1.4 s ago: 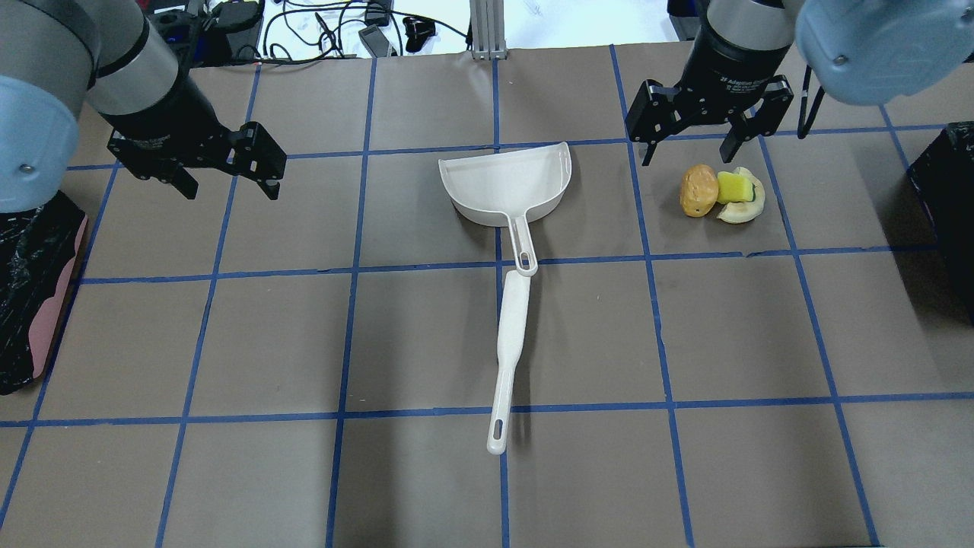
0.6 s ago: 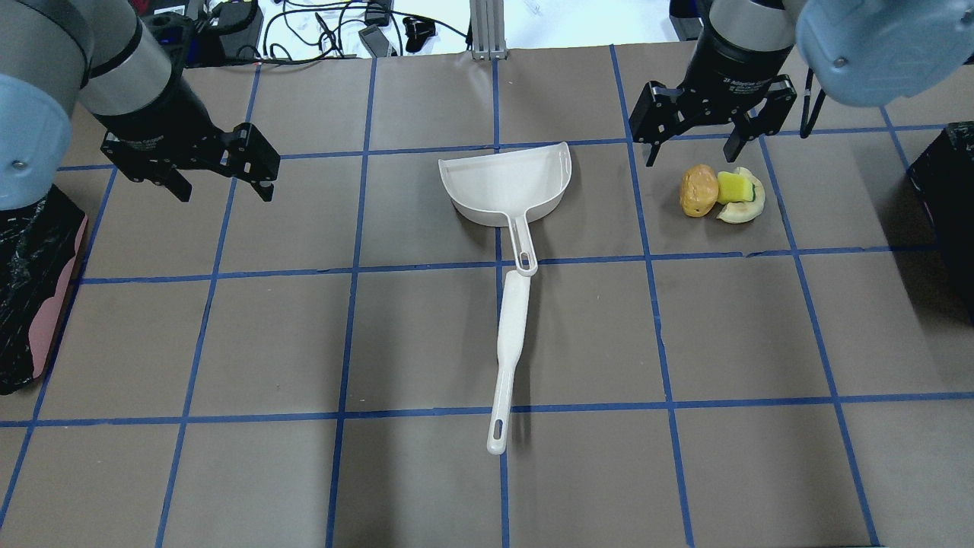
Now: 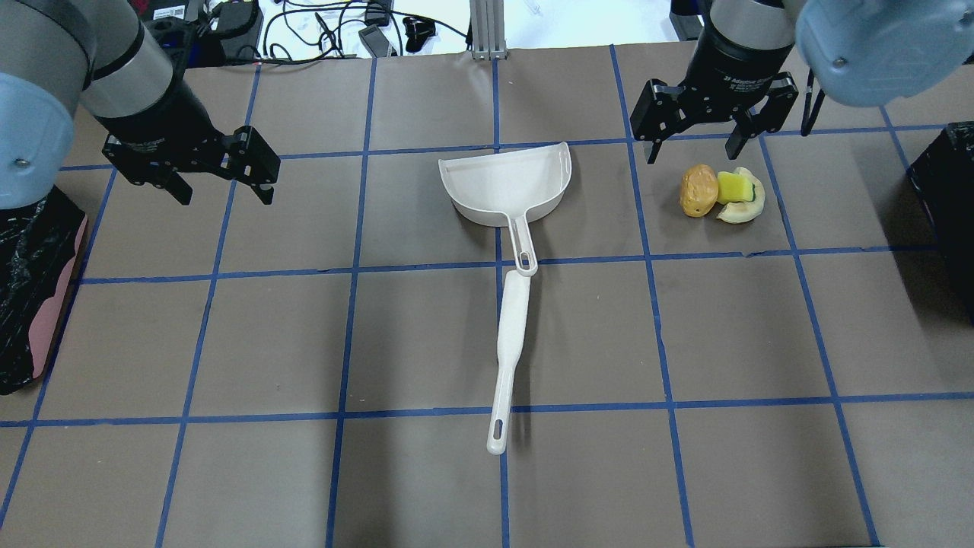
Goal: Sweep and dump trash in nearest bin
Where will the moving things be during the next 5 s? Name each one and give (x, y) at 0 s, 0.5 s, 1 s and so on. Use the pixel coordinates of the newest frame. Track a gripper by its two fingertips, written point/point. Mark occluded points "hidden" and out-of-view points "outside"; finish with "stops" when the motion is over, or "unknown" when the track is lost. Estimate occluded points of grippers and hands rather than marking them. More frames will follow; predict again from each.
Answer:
white dustpan: (508, 192) (508, 192) (508, 192) (508, 192) (508, 192) (508, 192) (506, 192) (510, 181) (577, 135) (688, 115) (790, 117)
white brush: (510, 356) (510, 356) (510, 356) (510, 356) (510, 356) (510, 356) (510, 356) (510, 356) (510, 356) (512, 355) (508, 322)
robot's left gripper: (191, 199)/(267, 198) (196, 205)/(271, 204) (221, 226)/(294, 226) (295, 276)/(366, 282) (373, 332)/(441, 338) (420, 373)/(485, 380) (452, 396)/(517, 405) (464, 415)/(527, 427) (469, 426)/(525, 438) (489, 428)/(509, 433) (489, 395)/(508, 398)
robot's right gripper: (650, 160)/(725, 156) (650, 153)/(725, 149) (577, 160)/(644, 155) (520, 208)/(578, 202) (503, 243)/(557, 236) (496, 256)/(544, 247) (508, 255)/(530, 251) (514, 243)/(534, 240) (597, 190)/(616, 186) (741, 168)/(758, 158) (891, 154)/(904, 140)

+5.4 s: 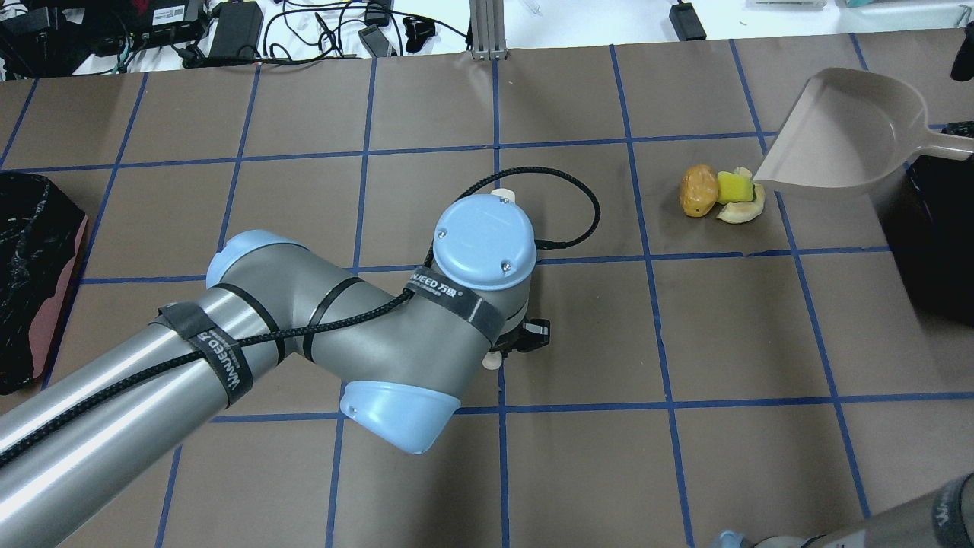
white dustpan: (851, 134) (860, 167) (854, 185) (848, 203) (841, 204) stops
white brush: (499, 276) (514, 210) (560, 180) (606, 151) (635, 165) (658, 180) (696, 193) (740, 203) (784, 212) (821, 219) (845, 220)
robot's left gripper: (483, 348)/(502, 349) (508, 275)/(528, 274) (551, 234)/(569, 231) (604, 218)/(622, 214) (644, 225)/(660, 221) (666, 241)/(683, 237) (707, 254)/(724, 249) (763, 267)/(781, 262) (808, 273)/(828, 267) (848, 294)/(869, 288) (864, 289)/(886, 282)
robot's right gripper: (968, 167)/outside outside outside (962, 207)/(959, 190) (954, 208)/(951, 191) (949, 209)/(945, 192) stops

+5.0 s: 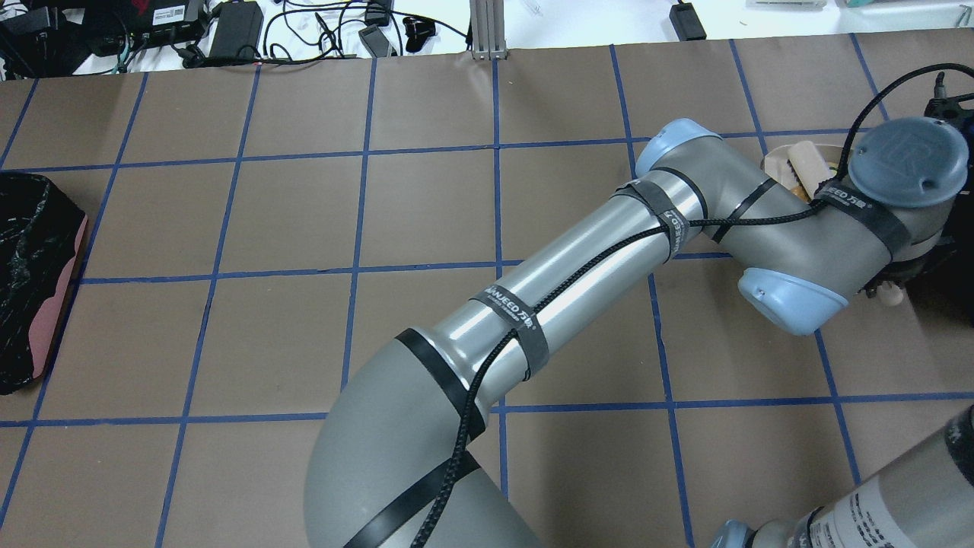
white dustpan: (834, 204) (835, 203) (836, 202) (839, 196) (845, 184) (872, 164) (933, 151) hidden hidden hidden hidden
white brush: (846, 221) (736, 175) (627, 136) (541, 200) (512, 275) (511, 325) (515, 339) (512, 347) (509, 354) stops
golden-brown bread roll: hidden hidden (816, 202) (818, 195) (824, 183) (851, 164) (912, 152) hidden hidden hidden hidden
yellow sponge piece: hidden hidden (833, 179) (836, 172) (842, 160) (872, 141) (937, 126) hidden hidden hidden hidden
pale curved peel: hidden hidden (842, 179) (845, 172) (851, 160) (880, 140) (944, 125) hidden hidden hidden hidden
robot's left gripper: (865, 290)/(887, 283) (752, 239)/(772, 233) (622, 213)/(640, 210) (528, 278)/(547, 277) (489, 360)/(508, 359) (493, 399)/(513, 399) (496, 412)/(516, 412) (492, 419)/(512, 419) (488, 426)/(508, 427) (483, 424)/(515, 425) (485, 368)/(544, 368)
robot's right gripper: (944, 210)/(940, 193) (944, 209)/(940, 192) (946, 206)/(943, 189) (950, 200)/(947, 183) (950, 194)/(948, 177) outside outside outside outside outside outside

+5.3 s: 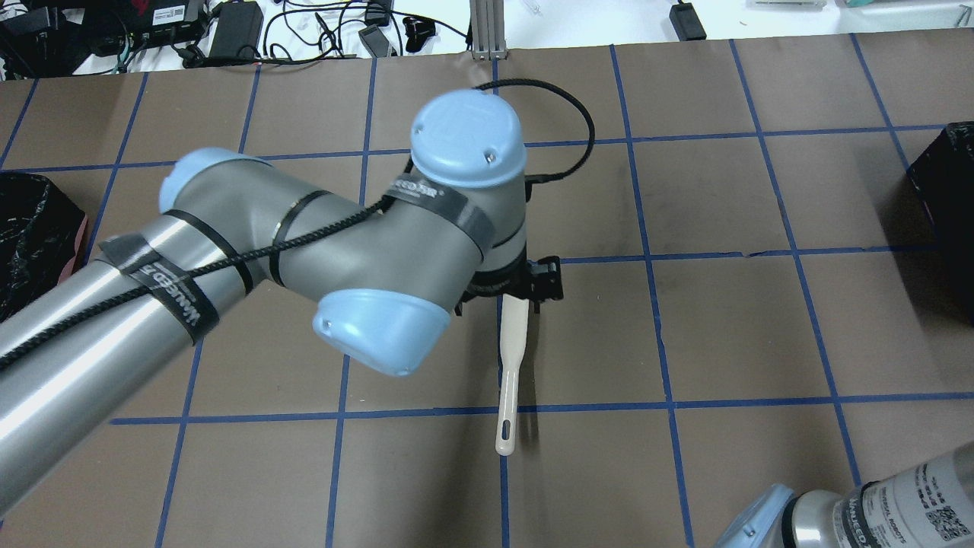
white dustpan: hidden hidden hidden (936, 87) (786, 70) (626, 84) (540, 134) (507, 171) (502, 188) stops
robot's left gripper: (464, 312)/(533, 310) (376, 218)/(445, 204) (279, 173)/(348, 166) (259, 178)/(330, 174) (238, 201)/(312, 200) (229, 210)/(304, 210) stops
robot's right gripper: outside outside outside outside (891, 91)/(904, 74) (687, 130)/(706, 120) (562, 185)/(583, 180) (515, 223)/(535, 219) (506, 238)/(526, 235) stops

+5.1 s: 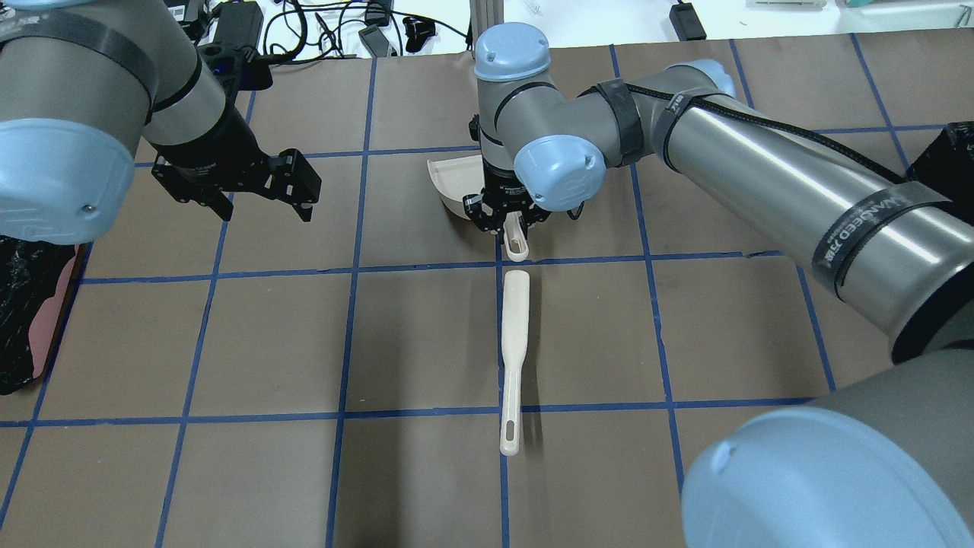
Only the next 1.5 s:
robot's right gripper: (503, 243)/(522, 239) (493, 238)/(526, 233) (479, 220)/(537, 212) (532, 161)/(596, 155)

